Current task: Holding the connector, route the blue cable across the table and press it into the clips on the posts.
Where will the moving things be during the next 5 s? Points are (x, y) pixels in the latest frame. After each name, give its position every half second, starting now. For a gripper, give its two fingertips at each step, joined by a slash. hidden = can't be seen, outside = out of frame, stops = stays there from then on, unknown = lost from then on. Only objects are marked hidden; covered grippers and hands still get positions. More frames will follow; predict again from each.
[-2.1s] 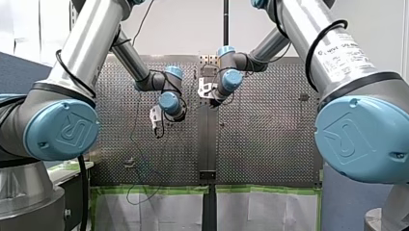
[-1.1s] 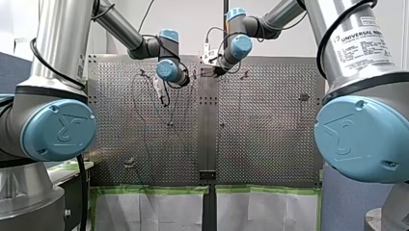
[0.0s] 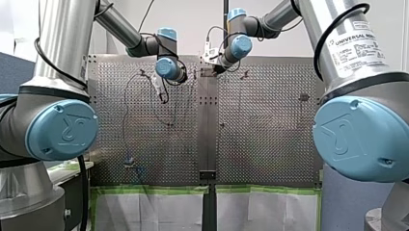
left gripper: (187, 76)/(185, 82) (187, 77)/(185, 84) (186, 81)/(184, 87) (187, 80)/(185, 87) (189, 79)/(187, 85) (195, 70)/(192, 77) (205, 62)/(203, 69) (213, 62)/(211, 69) (214, 67)/(211, 74) (216, 71)/(213, 77) (217, 73)/(214, 80)
right gripper: (213, 75)/(215, 76) (215, 77)/(217, 78) (219, 76)/(221, 77) (223, 76)/(225, 77) (225, 76)/(227, 78) (227, 77)/(229, 78) stops

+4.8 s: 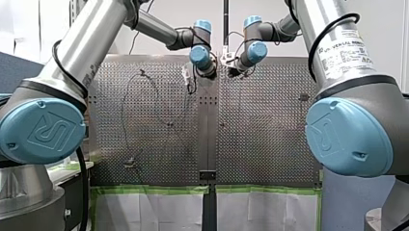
left gripper: (217, 73)/(214, 80) (217, 73)/(214, 80) (216, 76)/(214, 82) (215, 80)/(213, 86) (214, 87)/(211, 93) (210, 98)/(207, 104) (210, 113)/(208, 120) (211, 126)/(209, 133) (211, 135)/(209, 141) (212, 140)/(210, 146) (216, 138)/(214, 144)
right gripper: (228, 77)/(230, 78) (228, 77)/(230, 78) (228, 80)/(230, 81) (229, 88)/(231, 90) (231, 99)/(233, 100) (233, 108)/(235, 109) (234, 114)/(236, 116) (236, 120)/(238, 121) (240, 126)/(242, 128) stops

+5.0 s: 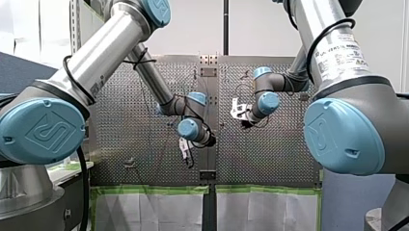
left gripper: (216, 138)/(214, 144) (219, 124)/(218, 128) (220, 122)/(219, 126) (220, 125)/(219, 129) (214, 125)/(213, 129) (211, 124)/(209, 130) (215, 123)/(214, 129) (225, 123)/(223, 129) (236, 118)/(234, 123) (242, 117)/(240, 123) (247, 117)/(244, 123)
right gripper: (242, 128)/(243, 129) (244, 126)/(246, 127) (247, 125)/(249, 126) (249, 127)/(251, 128) (254, 127)/(256, 128) (257, 126)/(259, 128) (259, 126)/(260, 127) (259, 125)/(261, 127) (263, 123)/(265, 124) (264, 117)/(266, 118) (264, 117)/(266, 119)

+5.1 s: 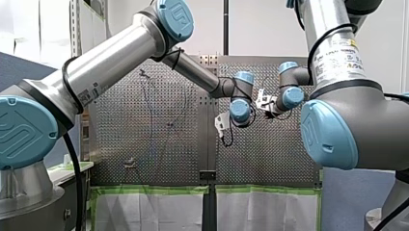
blue cable with connector: (181, 116) (181, 116) (181, 116) (181, 116) (181, 114) (182, 112) (183, 110) stops
left gripper: (248, 117)/(245, 123) (248, 122)/(245, 127) (250, 120)/(247, 126) (250, 118)/(248, 123) (248, 109)/(246, 115) (247, 94)/(245, 100) (247, 84)/(244, 90) (245, 77)/(243, 83) (239, 77)/(236, 83) (239, 81)/(237, 87) (240, 85)/(237, 91)
right gripper: (264, 117)/(266, 119) (263, 117)/(265, 119) (263, 117)/(265, 119) (263, 116)/(265, 117) (263, 105)/(265, 106) (263, 88)/(265, 89) (262, 80)/(264, 81) (262, 72)/(263, 73) stops

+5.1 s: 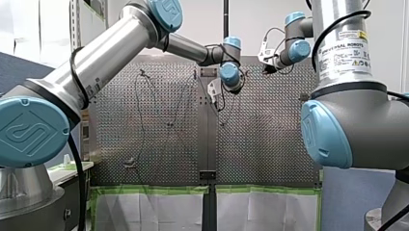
left gripper: (240, 86)/(237, 92) (241, 79)/(238, 84) (241, 70)/(238, 76) (238, 61)/(235, 67) (238, 72)/(235, 77) (237, 98)/(235, 104) (231, 112)/(229, 117) (225, 123)/(222, 129) (215, 132)/(212, 137) (202, 139)/(199, 144) (189, 145)/(187, 151)

